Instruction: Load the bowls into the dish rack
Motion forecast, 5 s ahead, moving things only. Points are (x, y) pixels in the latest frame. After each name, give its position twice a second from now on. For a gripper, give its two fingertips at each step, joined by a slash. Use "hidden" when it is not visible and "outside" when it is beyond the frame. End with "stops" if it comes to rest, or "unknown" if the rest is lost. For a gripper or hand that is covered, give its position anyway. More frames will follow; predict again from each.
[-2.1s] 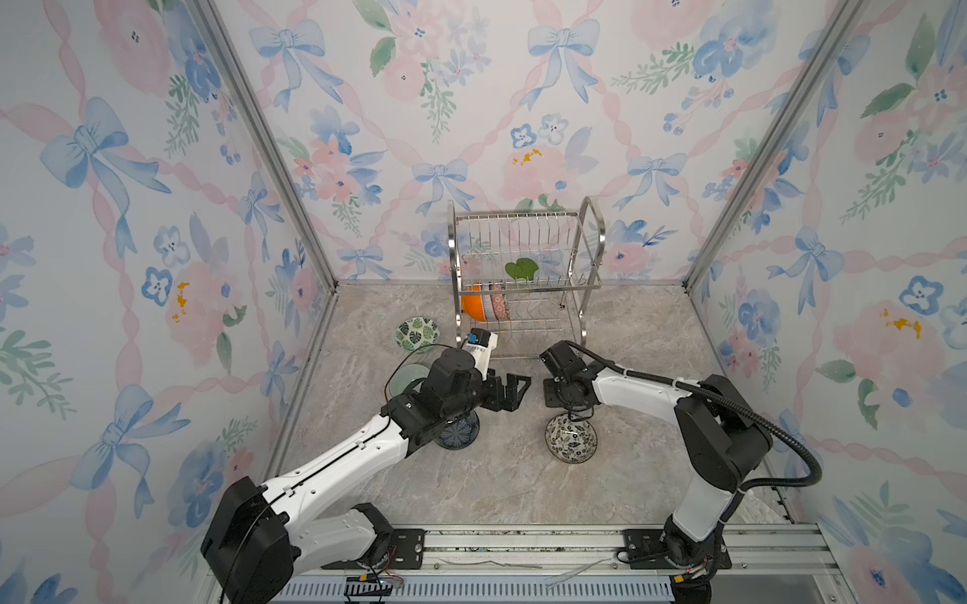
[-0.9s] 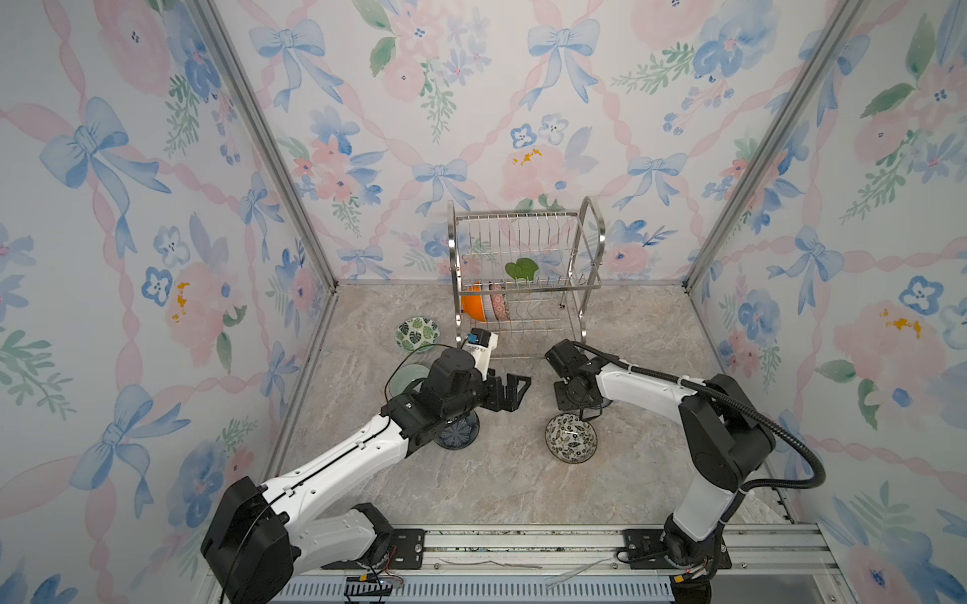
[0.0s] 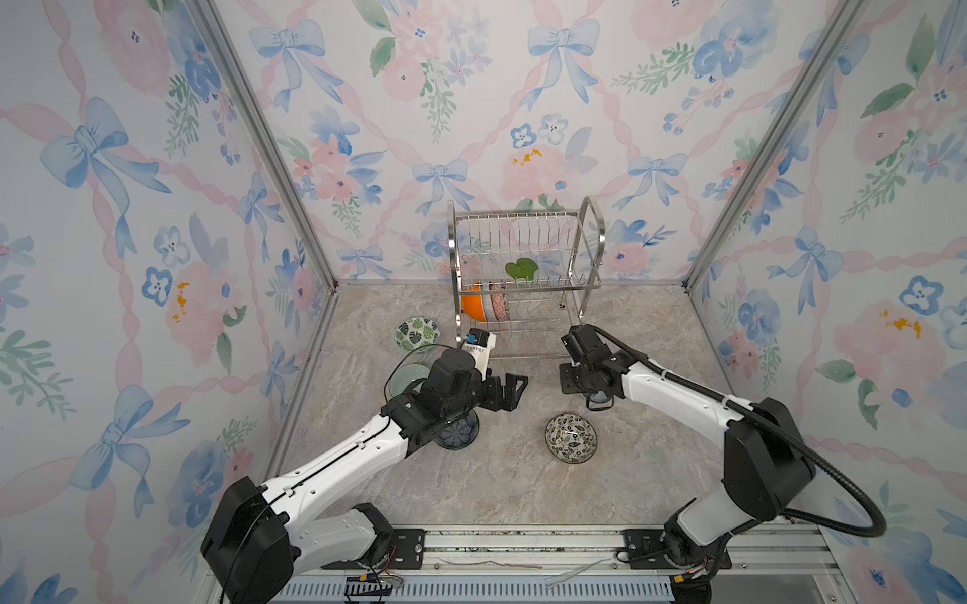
blue and white bowl: (598, 384) (565, 343) (539, 332) (533, 325) (527, 320) (525, 312) (523, 305) stops
robot's left gripper: (492, 372)/(527, 380) (477, 363)/(514, 372) (480, 365)/(515, 372) (480, 364)/(515, 371) (475, 359)/(510, 364) (475, 352)/(509, 354) stops
robot's right gripper: (570, 379)/(572, 379) (542, 347)/(545, 347) (526, 336)/(528, 336) (519, 325)/(520, 325) (514, 322)/(515, 322) (512, 311)/(513, 311) (513, 298)/(514, 298) (508, 292)/(509, 292) stops

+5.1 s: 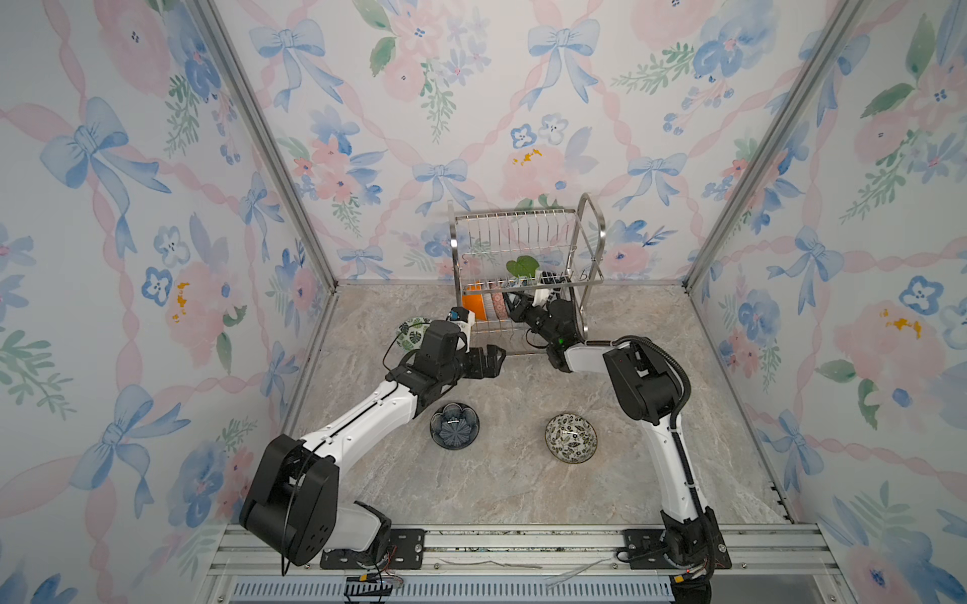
robot's right gripper: (503, 290)/(504, 290) (501, 291)/(502, 291) (501, 293)/(502, 292) (499, 297)/(500, 296) (498, 300)/(499, 299) (499, 304)/(503, 303) (501, 307)/(505, 306) (502, 309)/(508, 307) (506, 310)/(513, 308) (507, 303)/(514, 302) (512, 314)/(520, 313)

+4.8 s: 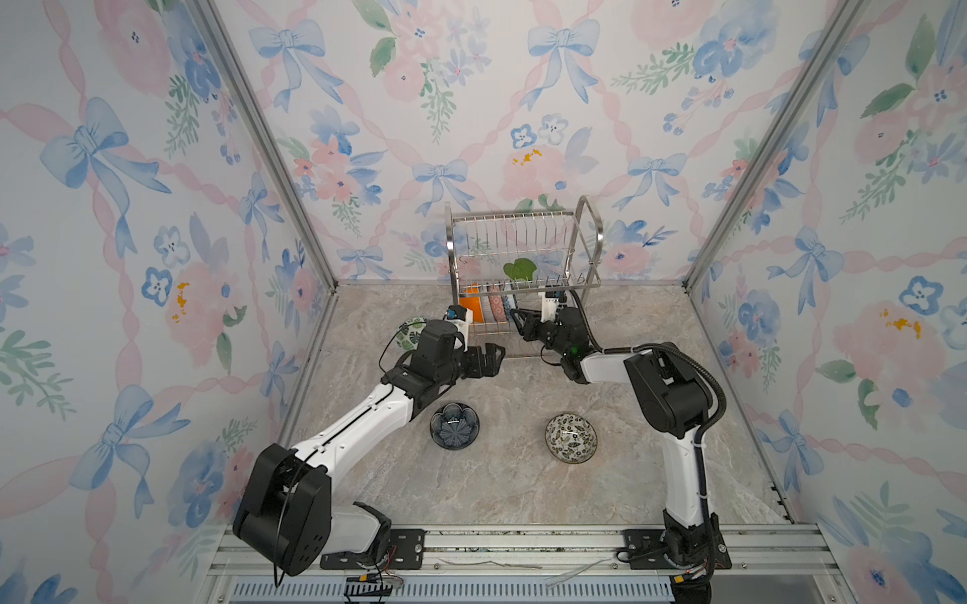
pink bowl with black floral interior: (571, 438) (571, 438) (571, 438) (571, 438) (571, 438) (571, 438) (571, 438) (565, 426) (554, 403) (551, 393) (551, 393)
robot's left gripper: (471, 350)/(505, 351) (466, 355)/(499, 356) (461, 368)/(494, 368) (459, 373)/(491, 375) (457, 379)/(490, 382) (484, 385)/(517, 394) (500, 390)/(532, 402) (497, 394)/(528, 405) (494, 392)/(526, 402) (489, 380)/(522, 388) (470, 376)/(501, 379)
robot's right gripper: (510, 311)/(518, 310) (514, 318)/(522, 317) (520, 336)/(532, 334) (548, 351)/(571, 348) (573, 370)/(613, 367) (588, 417)/(628, 416) (576, 438)/(610, 438) (582, 431)/(591, 432) (563, 395)/(570, 396) (567, 381)/(586, 382) (529, 382)/(550, 379)

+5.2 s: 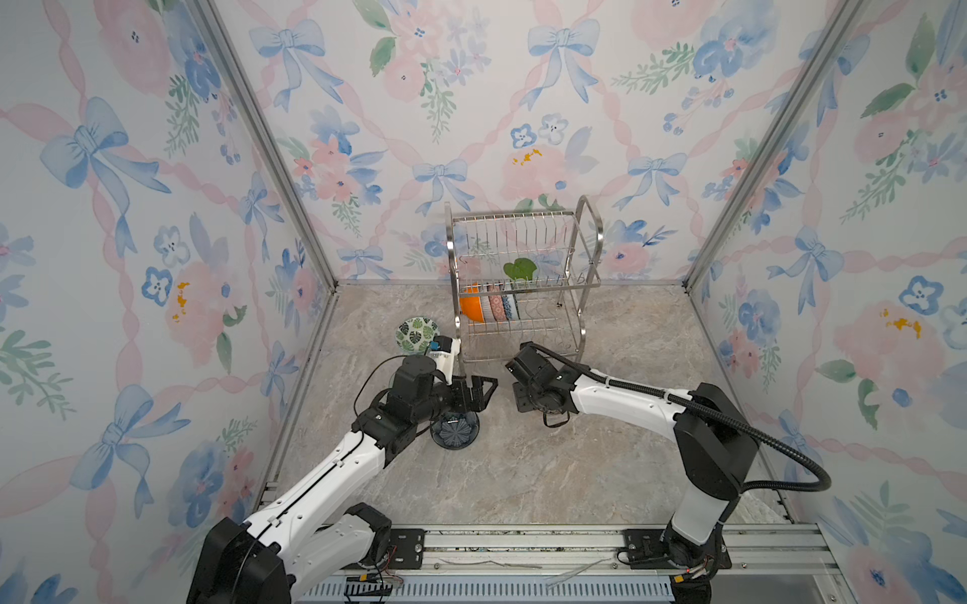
pink bowl with black floral interior: (551, 393) (551, 393) (551, 392) (548, 388) (517, 357) (496, 337) (498, 336) (494, 333) (485, 333) stops
robot's left gripper: (466, 381)/(497, 383) (465, 382)/(496, 384) (464, 390)/(495, 392) (459, 384)/(490, 385) (455, 366)/(486, 367) stops
robot's right gripper: (519, 395)/(539, 391) (524, 400)/(539, 396) (528, 402)/(535, 400) (522, 393)/(525, 393) (502, 338)/(504, 338) (487, 330)/(489, 330) (493, 331)/(494, 331) (492, 324)/(493, 325) (483, 324)/(483, 325) (476, 322)/(477, 323) (473, 324)/(474, 325)

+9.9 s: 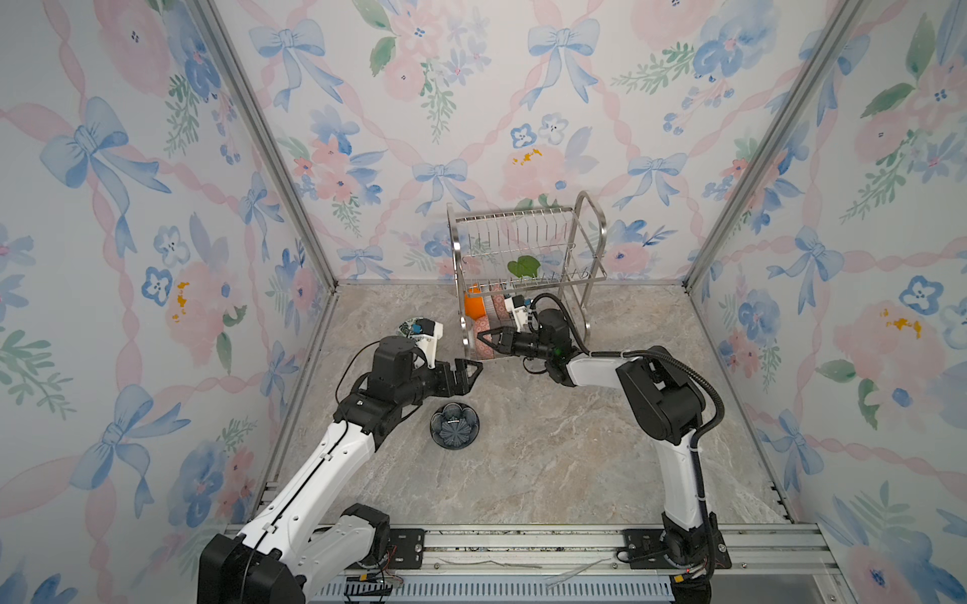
dark blue bowl: (455, 426) (455, 426) (455, 426) (455, 426) (455, 426) (455, 426) (455, 426) (456, 425) (457, 424) (471, 416) (514, 406)
robot's left gripper: (451, 366)/(482, 366) (450, 366)/(481, 366) (450, 365)/(481, 366) (448, 367)/(479, 367) (437, 374)/(471, 372) (415, 391)/(452, 383) (414, 422)/(448, 407) (428, 432)/(444, 423) (433, 430)/(441, 426) (441, 430)/(442, 430) (492, 406)/(494, 406)
robot's right gripper: (479, 335)/(481, 336) (479, 336)/(483, 337) (482, 338)/(487, 340) (489, 337)/(499, 338) (488, 346)/(506, 341) (503, 357)/(535, 343) (514, 373)/(548, 350) (513, 376)/(547, 354) (518, 375)/(553, 355) (521, 375)/(557, 356) (563, 362)/(603, 357)

